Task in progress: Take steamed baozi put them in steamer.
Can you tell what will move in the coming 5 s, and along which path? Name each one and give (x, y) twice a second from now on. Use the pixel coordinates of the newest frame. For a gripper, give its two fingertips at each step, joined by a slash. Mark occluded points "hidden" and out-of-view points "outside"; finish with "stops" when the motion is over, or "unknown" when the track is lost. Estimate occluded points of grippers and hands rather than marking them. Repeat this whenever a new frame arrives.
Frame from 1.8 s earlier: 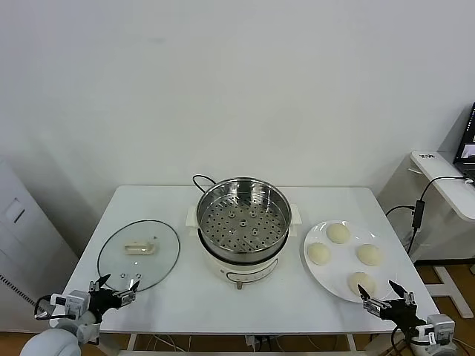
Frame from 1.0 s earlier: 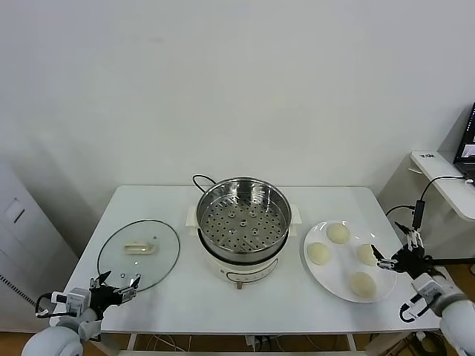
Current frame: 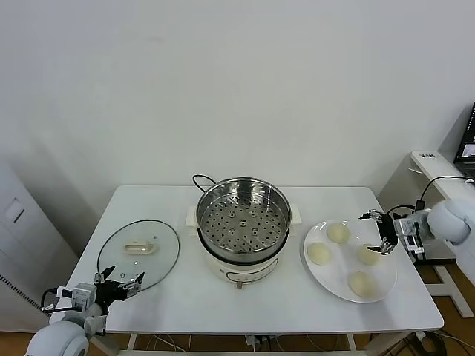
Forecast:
white baozi: (338, 233) (338, 233) (338, 233) (339, 226) (339, 218) (319, 191) (282, 174) (254, 183) (249, 194) (243, 205) (242, 205)
robot's right gripper: (360, 219)/(367, 246) (349, 216)/(357, 241) (338, 218)/(345, 242) (337, 225)/(341, 239) (338, 217)/(342, 229) (312, 173)/(318, 186) (263, 168)/(275, 178) (243, 184)/(257, 188) (238, 197)/(251, 200) (235, 204)/(251, 207) (237, 189)/(263, 197)

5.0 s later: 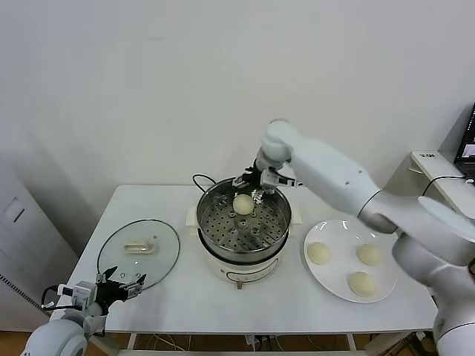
white baozi: (318, 253) (318, 253) (318, 253) (318, 253) (318, 253) (318, 252) (323, 239) (315, 207) (275, 193) (244, 202) (221, 214)
robot's right gripper: (237, 189)/(263, 197) (281, 182)/(306, 196) (316, 203)/(331, 227) (319, 229)/(329, 253) (317, 240)/(324, 263) (316, 248)/(320, 261) (322, 234)/(326, 246) (314, 199)/(317, 212) (271, 188)/(271, 200) (235, 201)/(234, 213) (223, 213)/(222, 226)

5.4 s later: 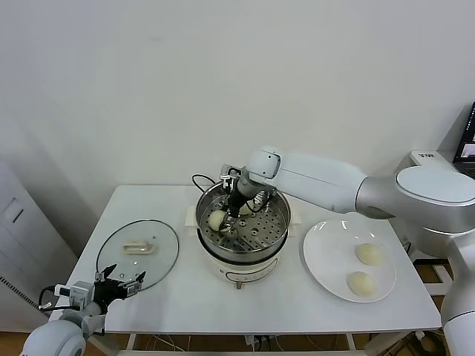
white baozi: (361, 284) (361, 284) (361, 284) (361, 284) (361, 284) (361, 284) (362, 277) (363, 266) (328, 212) (279, 193) (252, 209)
robot's right gripper: (222, 216)/(220, 231) (231, 204)/(229, 227) (297, 196)/(300, 222) (343, 232)/(352, 259) (354, 257)/(365, 285) (356, 266)/(367, 293) (356, 275)/(364, 294) (359, 265)/(365, 280) (320, 195)/(327, 209) (263, 185)/(276, 196) (238, 211)/(255, 215)

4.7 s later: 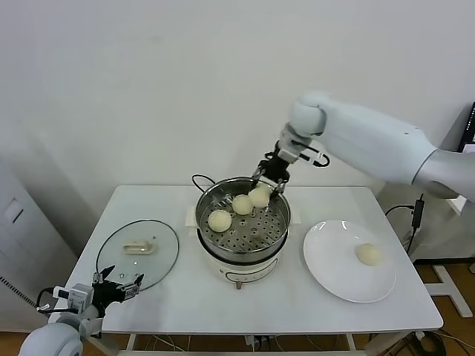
white baozi: (260, 196) (247, 217) (242, 231) (238, 239) stops
white baozi: (369, 254) (369, 254) (369, 254) (369, 254) (369, 254) (369, 254) (369, 254) (369, 254) (369, 254) (368, 253) (359, 236)
robot's right gripper: (248, 195)/(263, 204) (235, 220)/(253, 222) (228, 238)/(245, 237) (224, 241)/(248, 240) (233, 201)/(261, 206) (307, 177)/(330, 195) (356, 199)/(372, 223) (366, 225)/(378, 249) (365, 237)/(376, 261) (364, 245)/(370, 261) (365, 239)/(370, 250)

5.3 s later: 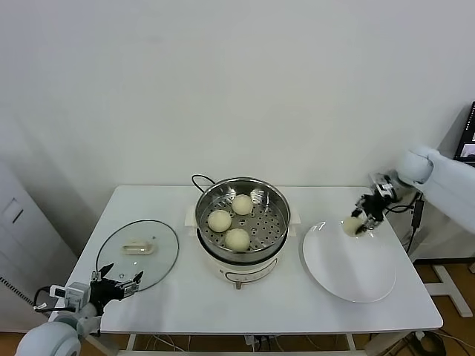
white baozi: (354, 226) (324, 220) (295, 213) (270, 210) (267, 219) stops
robot's left gripper: (114, 264)/(142, 271) (117, 265)/(144, 272) (117, 265)/(144, 273) (117, 266)/(145, 273) (115, 266)/(143, 273) (115, 266)/(143, 273) (112, 265)/(141, 271) (115, 260)/(144, 267) (108, 253)/(136, 265) (112, 244)/(132, 262) (123, 241)/(132, 258)
robot's right gripper: (351, 220)/(354, 232) (312, 200)/(314, 212) (282, 198)/(282, 209) (270, 206)/(270, 217) (267, 215)/(267, 227) (268, 201)/(267, 223) (267, 168)/(257, 187) (309, 152)/(289, 163) (352, 192)/(328, 195) (367, 221)/(342, 222) (366, 231)/(341, 231)

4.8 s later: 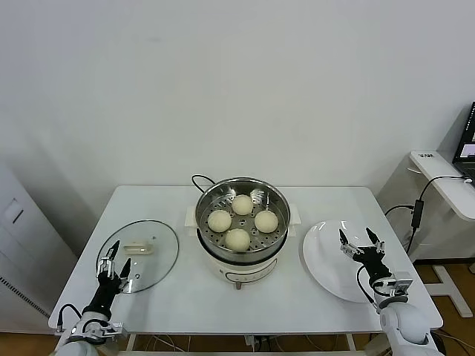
round glass lid: (138, 256) (138, 256) (137, 256) (136, 255) (134, 253) (132, 235) (147, 215) (177, 209) (207, 207) (233, 206) (238, 209)
robot's left gripper: (117, 242)/(131, 260) (130, 242)/(136, 258) (134, 234)/(139, 250) (135, 227)/(139, 240) (135, 232)/(137, 235) (129, 217)/(130, 219) (140, 190)/(141, 192) (174, 182)/(175, 184) (213, 180)/(213, 181) (232, 183)/(232, 184) (242, 185)/(242, 186)
robot's right gripper: (367, 228)/(341, 228) (365, 231)/(339, 231) (362, 233)/(336, 234) (361, 235)/(335, 237) (359, 235)/(334, 236) (358, 233)/(333, 235) (363, 228)/(337, 230) (366, 227)/(341, 229) (367, 228)/(341, 230) stops

